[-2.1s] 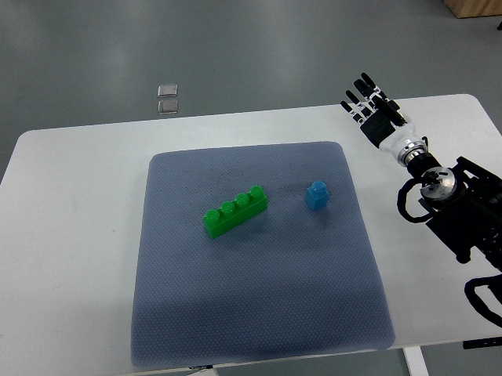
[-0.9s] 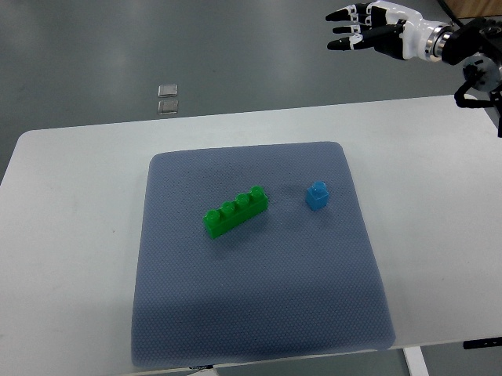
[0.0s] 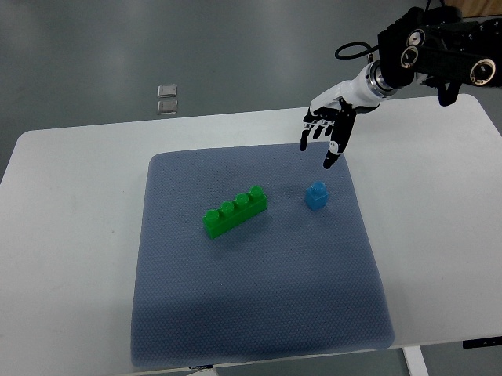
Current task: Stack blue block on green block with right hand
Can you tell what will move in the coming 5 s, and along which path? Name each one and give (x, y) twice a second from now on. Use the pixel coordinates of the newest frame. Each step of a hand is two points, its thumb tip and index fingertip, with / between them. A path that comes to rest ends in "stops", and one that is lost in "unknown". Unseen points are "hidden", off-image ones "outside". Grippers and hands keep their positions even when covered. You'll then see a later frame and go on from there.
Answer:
small blue block: (317, 196) (317, 196) (317, 196) (317, 196) (318, 195) (319, 195) (308, 176) (287, 157) (261, 163) (236, 170) (235, 177)
right robot hand: (326, 167)/(303, 150) (317, 192)/(296, 174) (315, 202)/(296, 185) (316, 202)/(298, 188) (319, 202)/(302, 190) (321, 201)/(305, 192) (311, 182)/(295, 174) (289, 165)/(273, 156) (264, 171)/(248, 162) (240, 178)/(222, 167) (238, 186)/(221, 175)

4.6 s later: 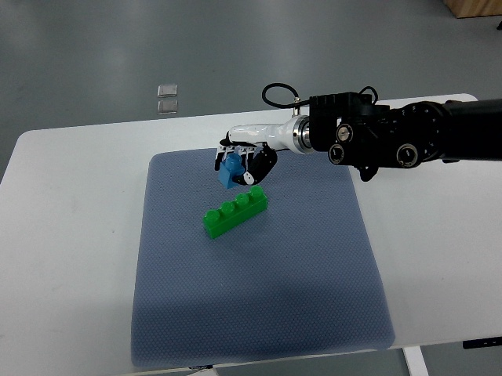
small blue block: (231, 171) (236, 179) (241, 186) (242, 190) (244, 193) (244, 195) (241, 197) (240, 199) (241, 200) (237, 200) (233, 201)
long green block: (235, 212) (235, 212) (235, 212) (235, 213) (235, 214) (234, 215) (232, 216) (230, 216) (230, 216) (228, 217) (226, 218)
right robot hand: (235, 179)/(217, 168) (239, 187)/(222, 176) (244, 195)/(227, 184) (245, 198)/(228, 187) (247, 201)/(229, 190) (247, 203)/(230, 193) (244, 205)/(227, 194) (243, 207)/(227, 197) (243, 209)/(227, 199) (248, 202)/(230, 187) (256, 191)/(234, 169)

